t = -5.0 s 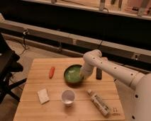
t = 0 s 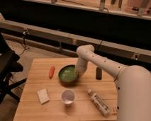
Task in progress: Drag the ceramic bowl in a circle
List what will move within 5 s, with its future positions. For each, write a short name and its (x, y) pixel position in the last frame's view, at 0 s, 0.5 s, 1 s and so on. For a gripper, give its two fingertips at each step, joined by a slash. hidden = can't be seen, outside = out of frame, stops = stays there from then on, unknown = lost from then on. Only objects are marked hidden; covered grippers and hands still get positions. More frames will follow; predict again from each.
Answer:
green ceramic bowl: (69, 74) (69, 74) (70, 74) (71, 74) (72, 74) (71, 74) (70, 75) (69, 76) (68, 78) (67, 79) (67, 77)
robot's right gripper: (78, 80)/(77, 79) (79, 79)/(78, 79) (80, 79)/(79, 79) (81, 79)/(80, 78) (82, 79)/(81, 78) (81, 79)/(80, 78) (75, 82)/(74, 82) (79, 85)/(78, 85) (77, 81)/(76, 81) (78, 82)/(78, 82) (79, 80)/(78, 80)

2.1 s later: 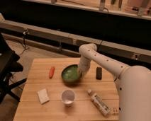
green ceramic bowl: (72, 74) (70, 74) (70, 75) (69, 77) (68, 78) (67, 79) (67, 77) (70, 78) (78, 78) (79, 77) (78, 76)
robot's right gripper: (82, 78)/(81, 78) (79, 79)/(78, 79) (76, 83)/(75, 83) (79, 84)/(78, 84) (77, 82)/(76, 81) (78, 82)/(78, 81) (79, 81)/(78, 80) (80, 83)/(79, 83) (89, 83)/(88, 83) (90, 77)/(88, 77) (89, 79)/(88, 78)

